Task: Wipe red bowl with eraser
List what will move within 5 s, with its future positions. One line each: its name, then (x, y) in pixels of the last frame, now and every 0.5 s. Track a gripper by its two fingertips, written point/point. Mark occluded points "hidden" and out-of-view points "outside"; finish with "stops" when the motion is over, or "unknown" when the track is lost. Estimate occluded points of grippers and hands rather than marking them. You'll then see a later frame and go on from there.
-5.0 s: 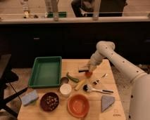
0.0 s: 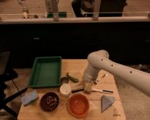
beige and black eraser: (78, 89) (78, 91) (78, 92) (78, 94) (77, 95) (77, 97) (77, 98) (77, 100) (77, 101) (76, 103) (76, 103)
robot's right gripper: (84, 88)/(83, 86) (84, 91)/(84, 89) (84, 95)/(83, 93) (83, 97)/(83, 96) (83, 99)/(83, 98) (83, 101)/(83, 99) (83, 102)/(83, 100) (83, 102)/(82, 101) (83, 103)/(82, 101) stops

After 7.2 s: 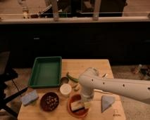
beige and black eraser: (78, 107) (79, 107) (81, 106) (80, 103) (77, 105) (78, 106) (81, 106) (82, 102) (79, 103) (78, 106) (82, 107)
robot's right gripper: (84, 105)/(84, 104) (85, 106)/(85, 105) (87, 105)/(86, 103) (86, 103)/(85, 101) (83, 103)/(82, 102) (84, 105)/(83, 103) (89, 105)/(89, 103) (88, 101)/(88, 99) (85, 101)/(85, 100) (84, 105)/(83, 103) (90, 107)/(89, 105)

